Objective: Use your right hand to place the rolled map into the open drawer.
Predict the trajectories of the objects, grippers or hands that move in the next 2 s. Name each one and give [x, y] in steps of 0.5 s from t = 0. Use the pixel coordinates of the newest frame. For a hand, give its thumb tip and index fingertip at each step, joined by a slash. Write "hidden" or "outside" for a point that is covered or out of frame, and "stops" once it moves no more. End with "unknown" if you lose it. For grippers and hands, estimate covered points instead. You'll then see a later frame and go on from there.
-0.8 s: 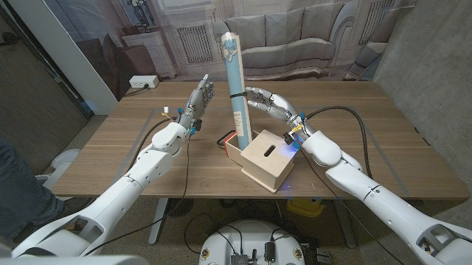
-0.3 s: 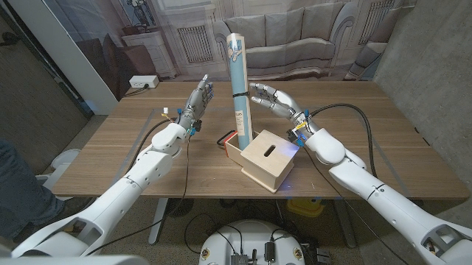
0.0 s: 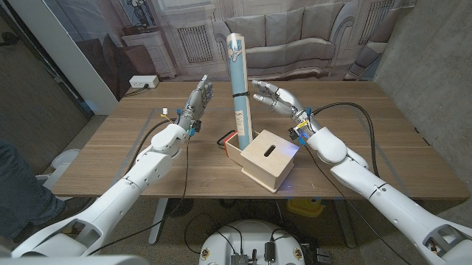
left robot hand: [206, 75]/[212, 83] [204, 75]/[210, 82] [201, 74]/[207, 81] [197, 73]/[204, 80] [195, 72]/[201, 79]
right robot hand: [254, 96]/[252, 82] [258, 91]/[257, 79] [263, 87]/[262, 77] [268, 82]/[268, 76] [271, 78]/[272, 75]

